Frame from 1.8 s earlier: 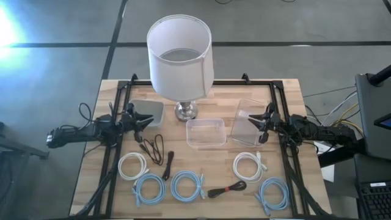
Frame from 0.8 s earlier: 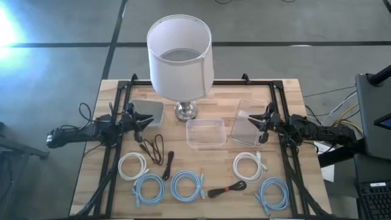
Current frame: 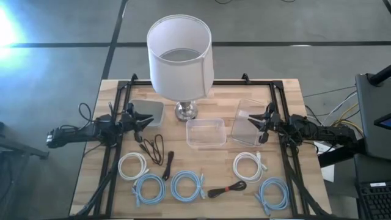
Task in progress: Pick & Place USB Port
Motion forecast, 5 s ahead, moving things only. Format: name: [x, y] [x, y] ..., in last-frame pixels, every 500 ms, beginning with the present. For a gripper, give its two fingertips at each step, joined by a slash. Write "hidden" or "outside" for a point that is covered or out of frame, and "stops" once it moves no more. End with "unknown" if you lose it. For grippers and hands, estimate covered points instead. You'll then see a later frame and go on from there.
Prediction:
loosely looped black cable: [153, 150] [153, 150] [153, 150] [153, 150] [153, 150] [153, 150] [153, 152] [155, 147] [154, 137] [153, 126] [152, 116]
robot's left gripper: [152, 116]/[153, 119] [152, 119]/[152, 122] [153, 123]/[153, 130] [156, 133]/[155, 140] [155, 150]/[153, 155] [154, 154]/[152, 160] [154, 156]/[153, 160] [159, 147]/[159, 148] [155, 121]/[155, 121] [153, 115]/[153, 115] [152, 115]/[152, 117]

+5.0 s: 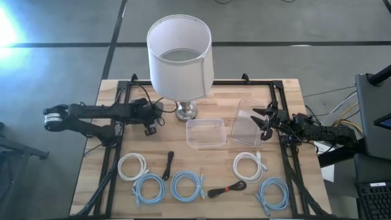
robot's left gripper: [152, 115]/[152, 117] [156, 111]/[158, 116] [165, 130]/[166, 135] [167, 154]/[170, 158] [169, 158]/[172, 162] [171, 159]/[171, 160] [165, 145]/[166, 146] [149, 124]/[149, 125] [146, 110]/[146, 111] [149, 112]/[148, 113] [147, 114]/[147, 117]
robot's right gripper: [251, 116]/[252, 110] [251, 116]/[252, 110] [251, 116]/[252, 110] [253, 114]/[254, 108] [256, 105]/[259, 100] [257, 112]/[258, 105] [241, 117]/[242, 110] [214, 135]/[213, 128] [201, 138]/[200, 133] [198, 148]/[196, 141] [208, 166]/[206, 158]

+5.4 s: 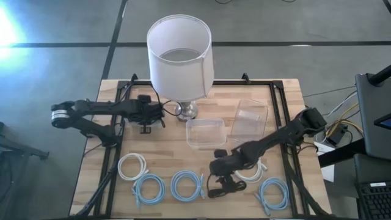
black cable with red tie: [227, 189] [227, 189] [225, 188] [222, 187] [215, 181] [204, 164] [191, 148] [186, 145] [186, 144] [184, 139] [173, 132]
robot's left gripper: [148, 111]/[148, 116] [151, 112]/[152, 117] [159, 121]/[159, 126] [172, 139]/[171, 144] [178, 149]/[177, 154] [183, 154]/[182, 159] [183, 147]/[182, 152] [183, 143]/[183, 148] [184, 142]/[184, 147] [184, 138]/[184, 140] [174, 125]/[175, 127]
robot's right gripper: [217, 182]/[215, 174] [228, 194]/[227, 187] [227, 193]/[226, 186] [225, 189]/[225, 186] [219, 188]/[219, 188] [210, 156]/[210, 155] [193, 144]/[193, 144] [188, 145]/[188, 144] [186, 145]/[186, 145] [187, 144]/[187, 139] [190, 151]/[191, 144]

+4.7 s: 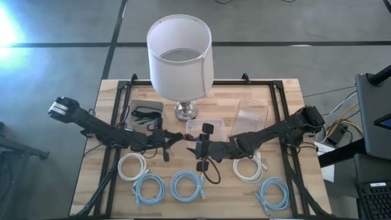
black cable with red tie: [183, 136] [167, 128] [151, 121] [138, 114] [138, 113] [139, 112] hidden hidden hidden [141, 120] [142, 120]
robot's left gripper: [182, 135]/[182, 136] [163, 117]/[164, 118] [143, 107]/[144, 108] [137, 106]/[139, 108] [138, 107]/[144, 110] [141, 103]/[147, 108] [150, 99]/[156, 104] [147, 108]/[149, 115] [135, 123]/[137, 130] [141, 125]/[141, 132] [142, 126]/[142, 133]
robot's right gripper: [187, 147]/[188, 140] [191, 151]/[191, 144] [191, 151]/[191, 144] [191, 151]/[191, 144] [191, 155]/[192, 147] stops

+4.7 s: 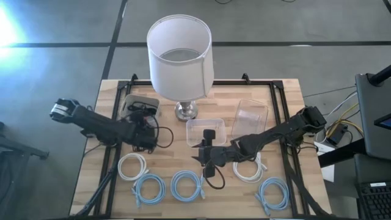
black cable with red tie: [141, 120] [143, 121] [145, 121] [147, 121] [145, 118] [142, 114] hidden hidden hidden [141, 112] [141, 112]
robot's left gripper: [142, 125]/[142, 133] [142, 127]/[142, 134] [149, 127]/[149, 134] [154, 125]/[154, 126] [149, 119]/[149, 119] [142, 109]/[142, 109] [146, 109]/[147, 110] [146, 105]/[149, 111] [149, 111]/[153, 119] [159, 131]/[163, 140] [163, 142]/[166, 151]
robot's right gripper: [192, 156]/[192, 147] [192, 156]/[192, 147] [192, 156]/[192, 147] [192, 156]/[192, 148] [192, 156]/[192, 148] [192, 156]/[192, 148] [192, 156]/[193, 148] [192, 156]/[193, 148] [192, 158]/[192, 149] [194, 159]/[194, 151] [195, 170]/[194, 162]

